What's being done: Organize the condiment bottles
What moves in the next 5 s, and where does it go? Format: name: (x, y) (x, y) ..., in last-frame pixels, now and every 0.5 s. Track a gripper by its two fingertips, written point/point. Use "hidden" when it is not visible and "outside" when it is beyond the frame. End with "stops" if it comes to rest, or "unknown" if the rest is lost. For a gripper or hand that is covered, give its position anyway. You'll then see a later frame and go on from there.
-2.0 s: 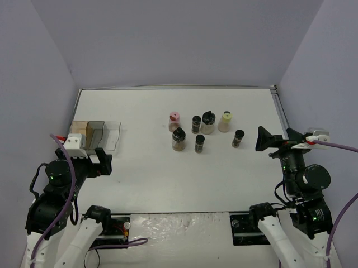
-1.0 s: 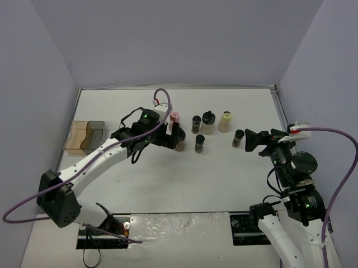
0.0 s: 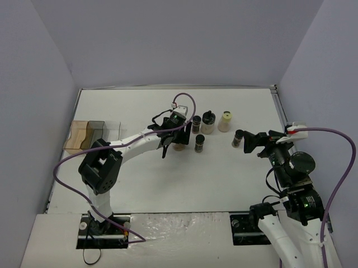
black-lidded jar of brown powder: (178, 139) (172, 138) (107, 117) (77, 118) (73, 123) (75, 124) (78, 127) (78, 127) hidden (78, 127) (78, 127)
robot's left gripper: (176, 137)/(188, 139) (167, 136)/(179, 138) (101, 117)/(114, 113) (72, 118)/(83, 112) (67, 123)/(77, 117) (72, 126)/(82, 121) (74, 127)/(84, 121) (72, 131)/(88, 122) (79, 123)/(97, 114) (111, 133)/(130, 132) (111, 133)/(130, 132)
robot's right gripper: (245, 132)/(267, 131) (246, 132)/(268, 131) (239, 133)/(260, 131) (237, 135)/(258, 132) (237, 136)/(258, 134) (237, 136)/(258, 134) (236, 137)/(256, 135) (231, 136)/(250, 135) (220, 125)/(239, 125) (207, 124)/(223, 121) (203, 121)/(217, 118)

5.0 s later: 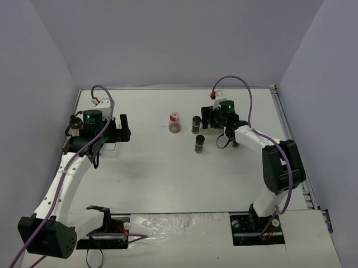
black-lidded jar of white powder: (208, 123) (209, 122) (201, 119) (169, 127) (158, 147) (158, 147) (158, 147) (148, 143) (129, 136) hidden (69, 137)
robot's left gripper: (111, 133)/(130, 132) (111, 133)/(130, 133) (111, 133)/(130, 133) (109, 133)/(129, 133) (112, 133)/(131, 133) (130, 135)/(149, 137) (148, 142)/(166, 146) (152, 142)/(165, 145) (140, 140)/(151, 142) (72, 134)/(83, 129) (63, 133)/(74, 127)
robot's right gripper: (202, 120)/(216, 117) (205, 120)/(214, 117) (202, 107)/(213, 102) (154, 138)/(162, 129) (153, 149)/(159, 141) (161, 154)/(173, 139) (196, 139)/(216, 126) (197, 143)/(216, 131) stops

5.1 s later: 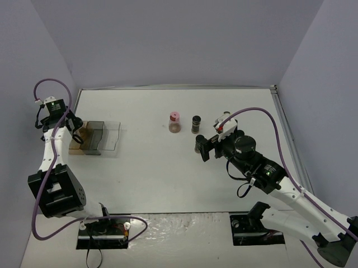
pink-capped bottle: (175, 122) (175, 122) (175, 122) (175, 122) (175, 122) (175, 122) (155, 120) (118, 115) (96, 122) (94, 127) (95, 128)
robot's left gripper: (63, 133)/(73, 127) (65, 135)/(75, 129) (66, 140)/(80, 132) (79, 132)/(97, 123) (157, 110)/(173, 115) (169, 112)/(184, 118) (174, 115)/(181, 118) (126, 108)/(133, 107) (91, 116)/(98, 113) (90, 121)/(97, 119) (91, 124)/(100, 120)
robot's right gripper: (197, 144)/(216, 132) (197, 144)/(215, 132) (196, 144)/(215, 132) (199, 143)/(218, 131) (203, 142)/(223, 131) (204, 142)/(224, 132) (205, 142)/(225, 132) (205, 142)/(225, 132) (203, 143)/(223, 133) stops

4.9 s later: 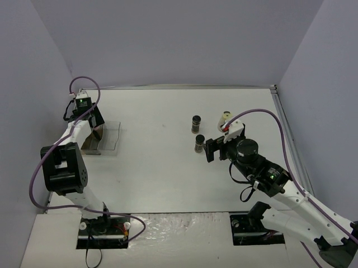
yellow-capped bottle: (225, 122) (225, 122) (225, 122) (225, 122) (219, 114) (201, 94) (164, 124) (158, 142) (159, 146) stops
robot's left gripper: (92, 124)/(99, 121) (86, 125)/(103, 118) (114, 122)/(133, 121) (116, 132)/(135, 133) (116, 133)/(135, 133) (115, 133)/(134, 134) (109, 133)/(128, 133) (109, 133)/(129, 132) (114, 133)/(132, 132) (144, 135)/(162, 137) (152, 140)/(169, 143)
robot's right gripper: (204, 145)/(223, 135) (209, 135)/(230, 130) (221, 116)/(240, 117) (221, 119)/(233, 119) (223, 117)/(230, 117) (205, 96)/(213, 93) (162, 123)/(167, 118) (156, 143)/(161, 137) (155, 150)/(165, 139) (183, 139)/(201, 128) (199, 143)/(219, 135)

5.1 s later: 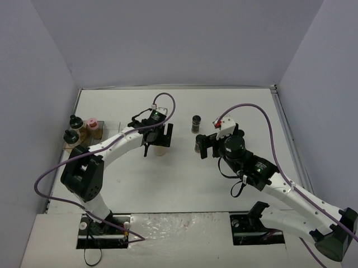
yellow-capped bottle: (159, 146) (153, 143) (126, 138) (86, 133) (90, 140) (91, 142) hidden (91, 142) stops
small black-capped spice shaker: (199, 143) (199, 143) (199, 143) (199, 143) (199, 143) (199, 143) (199, 143) (199, 143) (199, 143) (195, 141) (170, 132)
robot's left gripper: (152, 141)/(168, 144) (155, 143)/(162, 144) (110, 128)/(118, 127) (82, 132)/(90, 128) (87, 140)/(95, 137) (84, 144)/(101, 137) (131, 126)/(150, 126) (187, 133)/(204, 140) (192, 137)/(206, 143) (196, 138)/(202, 140) (168, 127)/(174, 129)
robot's right gripper: (199, 143)/(219, 136) (200, 144)/(220, 137) (202, 144)/(223, 137) (204, 146)/(224, 138) (205, 146)/(225, 139) (206, 145)/(226, 138) (209, 143)/(230, 137) (221, 139)/(243, 136) (228, 140)/(250, 139) (230, 142)/(253, 140) (222, 142)/(245, 139)

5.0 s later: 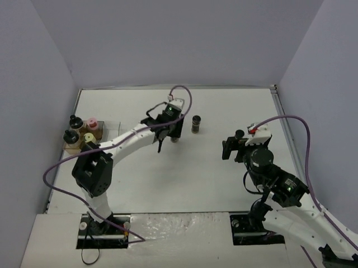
small black-capped spice shaker: (175, 133) (117, 117) (111, 124) (112, 126) (112, 127) (112, 127) hidden hidden hidden hidden (112, 127)
small black-capped spice shaker: (238, 138) hidden hidden hidden hidden (238, 138) hidden hidden (157, 146) stops
robot's left gripper: (172, 130)/(179, 131) (113, 115)/(120, 113) (108, 123)/(114, 121) (108, 126)/(118, 122) (107, 128)/(124, 122) (116, 125)/(136, 124) (114, 130)/(134, 131) (113, 129)/(133, 130) (114, 130)/(134, 131) (128, 132)/(146, 134) (148, 140)/(167, 142)
robot's right gripper: (223, 142)/(246, 140) (212, 141)/(233, 137) (211, 142)/(232, 138) (212, 144)/(233, 140) (223, 138)/(243, 139) (229, 134)/(246, 138) (223, 136)/(229, 137) (162, 145)/(168, 141) (151, 150)/(160, 142) (165, 149)/(180, 138) (203, 141)/(223, 136)

